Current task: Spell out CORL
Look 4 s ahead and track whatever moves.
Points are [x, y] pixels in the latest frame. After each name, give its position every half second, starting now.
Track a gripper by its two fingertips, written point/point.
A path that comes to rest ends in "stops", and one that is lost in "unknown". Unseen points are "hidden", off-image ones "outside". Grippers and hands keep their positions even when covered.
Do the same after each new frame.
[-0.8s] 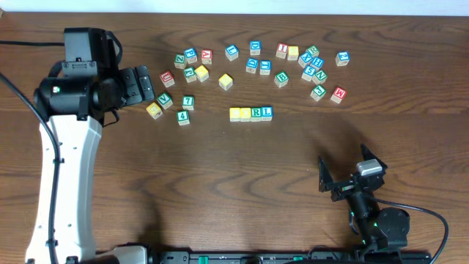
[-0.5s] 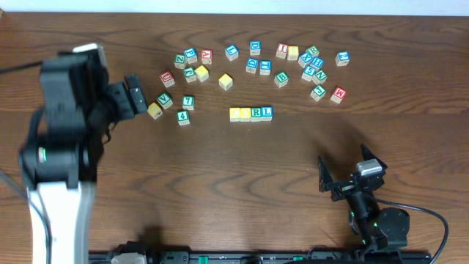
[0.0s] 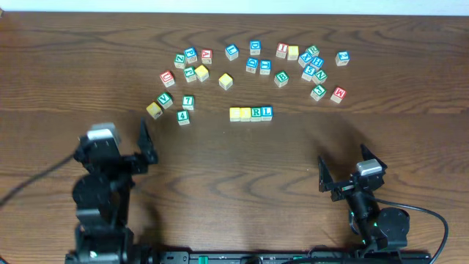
robot's left gripper: [98, 127]/[141, 121] [112, 153]/[151, 148] stops

